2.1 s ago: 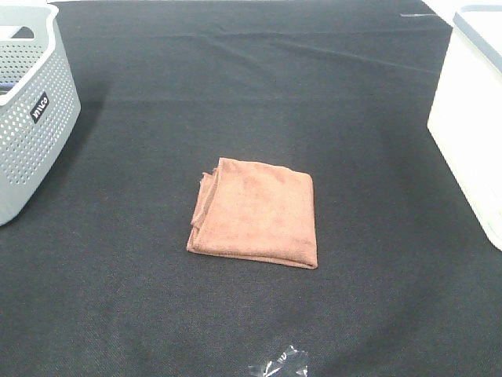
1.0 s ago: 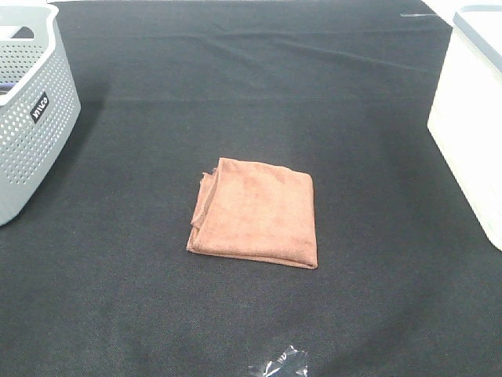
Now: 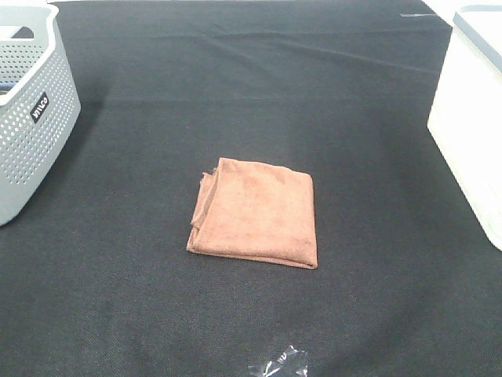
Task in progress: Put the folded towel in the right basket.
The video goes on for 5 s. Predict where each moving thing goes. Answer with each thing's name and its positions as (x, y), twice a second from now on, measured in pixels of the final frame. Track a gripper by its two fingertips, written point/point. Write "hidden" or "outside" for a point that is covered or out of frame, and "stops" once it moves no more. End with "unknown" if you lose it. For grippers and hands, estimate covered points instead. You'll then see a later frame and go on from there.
black robot gripper: outside outside outside outside outside outside outside (296, 154)/(362, 183) (280, 172)/(339, 201) (256, 179)/(305, 208) (232, 190)/(266, 215)

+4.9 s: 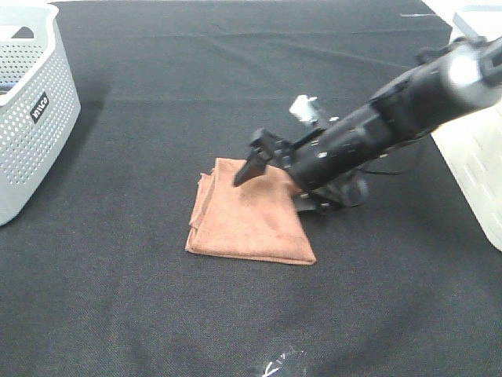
folded orange towel: (249, 213) (224, 209) (236, 151) (289, 22) hidden hidden hidden (499, 31) hidden hidden hidden
black robot gripper: (235, 185)/(276, 215) (213, 203)/(220, 208) (200, 189)/(206, 194) outside outside outside outside outside outside outside outside

